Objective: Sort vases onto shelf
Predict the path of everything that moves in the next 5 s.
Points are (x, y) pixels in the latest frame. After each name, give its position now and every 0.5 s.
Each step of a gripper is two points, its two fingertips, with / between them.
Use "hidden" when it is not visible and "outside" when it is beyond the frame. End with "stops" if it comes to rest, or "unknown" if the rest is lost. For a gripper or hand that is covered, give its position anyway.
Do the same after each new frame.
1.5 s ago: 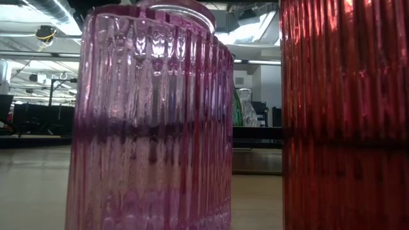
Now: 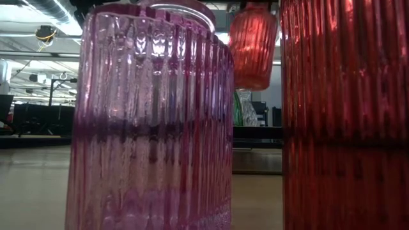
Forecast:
red ribbed glass vase: (251, 46) (240, 65) (230, 77) (229, 79) (229, 80) hidden hidden hidden hidden hidden hidden
right gripper: (243, 8)/(270, 10) (230, 24)/(256, 26) (219, 33)/(245, 36) (217, 36)/(243, 39) (212, 41)/(237, 42) (201, 46)/(225, 48) (193, 52)/(215, 53) (189, 56)/(210, 57) (186, 62)/(206, 63) (183, 66)/(208, 67) (180, 66)/(211, 68)

